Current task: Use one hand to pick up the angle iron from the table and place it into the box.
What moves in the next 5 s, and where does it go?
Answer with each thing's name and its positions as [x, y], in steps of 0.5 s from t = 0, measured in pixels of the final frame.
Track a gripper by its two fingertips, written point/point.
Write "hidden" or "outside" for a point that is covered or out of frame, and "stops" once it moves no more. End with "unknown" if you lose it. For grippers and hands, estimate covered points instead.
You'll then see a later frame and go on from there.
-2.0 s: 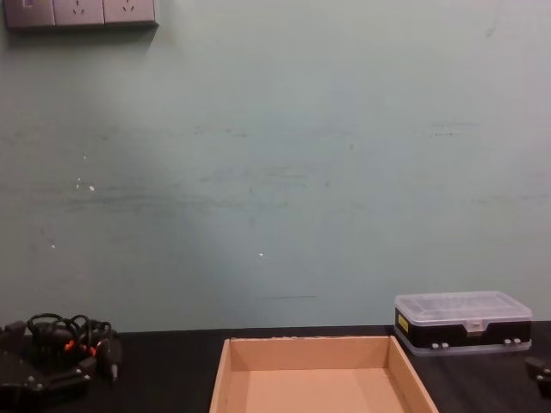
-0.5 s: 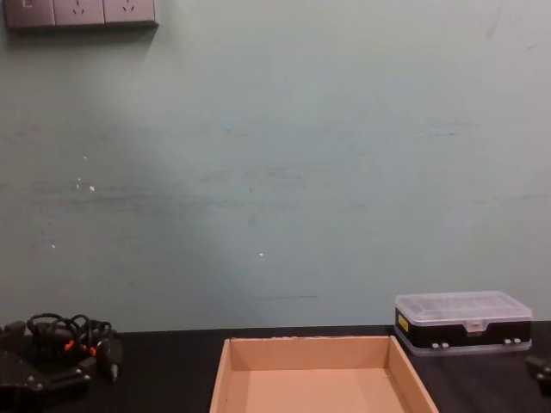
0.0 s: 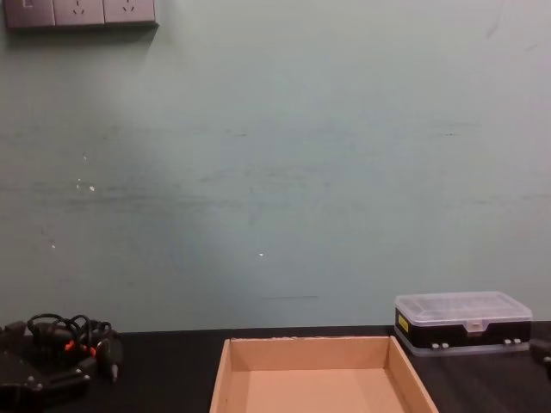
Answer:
silver angle bracket: hidden hidden hidden hidden hidden hidden hidden hidden hidden [423, 335] [369, 357]
robot's right gripper: [539, 351]/outside outside outside outside outside outside outside outside [510, 362]/[515, 357] [415, 319]/[419, 316] [353, 348]/[357, 345]

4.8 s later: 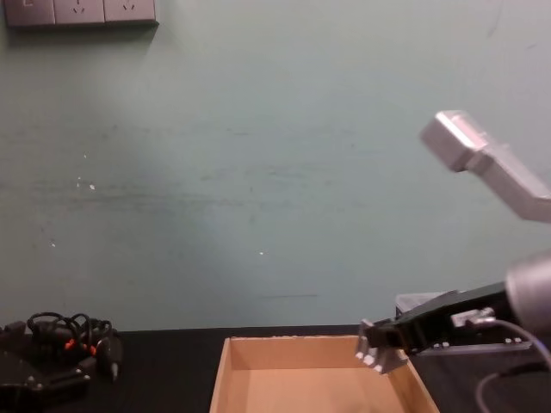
silver angle bracket: [380, 348] [354, 372] [351, 379] [351, 393] stops
robot's right gripper: [370, 338]/[374, 335] [343, 364]/[347, 361] [340, 370]/[344, 367] [328, 377]/[350, 361] [319, 382]/[360, 352] [341, 374]/[385, 338] outside/[483, 392] outside outside outside outside

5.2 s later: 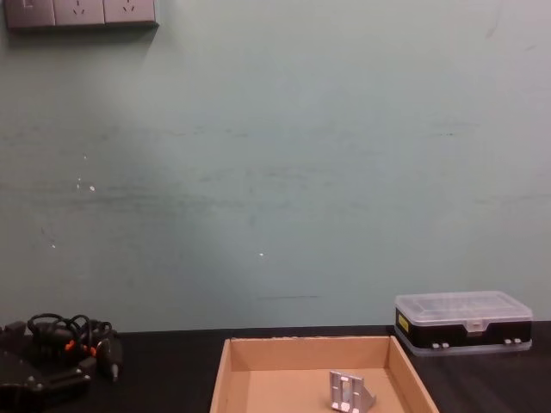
silver angle bracket: hidden hidden hidden [355, 404] [330, 391] [320, 392] [315, 397] [323, 410] stops
robot's right gripper: outside outside outside outside/[387, 396] [331, 388]/[350, 368] [311, 390]/[331, 373] [312, 393]/[332, 376] [303, 399]/[339, 370] [300, 403]/[344, 367] [297, 399]/[341, 359] [268, 398]/[317, 350]

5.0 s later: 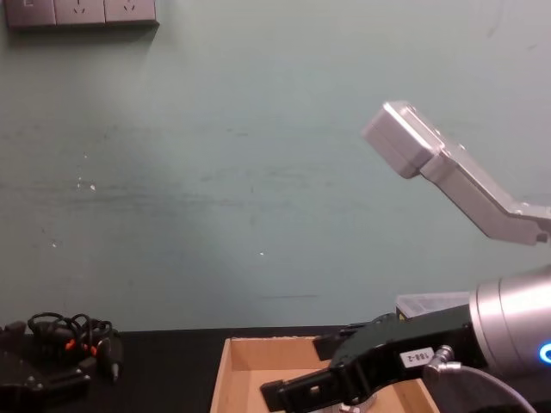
silver angle bracket: hidden hidden hidden hidden hidden hidden hidden hidden hidden [292, 394] [290, 369]
robot's right gripper: [268, 398]/[317, 350] outside outside outside outside outside outside outside outside [300, 373]/[304, 369] [300, 345]/[304, 342]

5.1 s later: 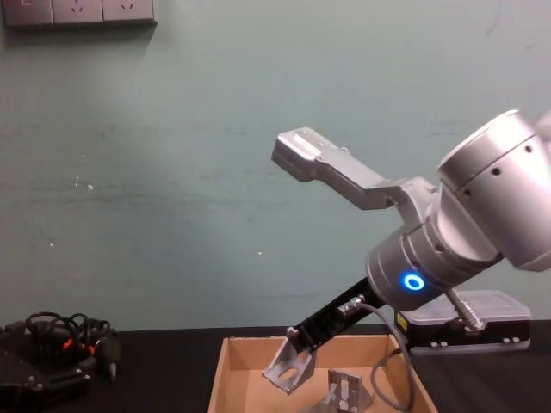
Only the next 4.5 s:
silver angle bracket: [290, 364] [285, 373] [281, 377] [282, 386] stops
robot's right gripper: [297, 344]/[301, 341] [288, 352]/[292, 349] [285, 358]/[289, 355] [279, 363]/[293, 353] [257, 361]/[293, 334] [259, 342]/[310, 304] [279, 333]/[335, 293] [290, 329]/[348, 286] stops

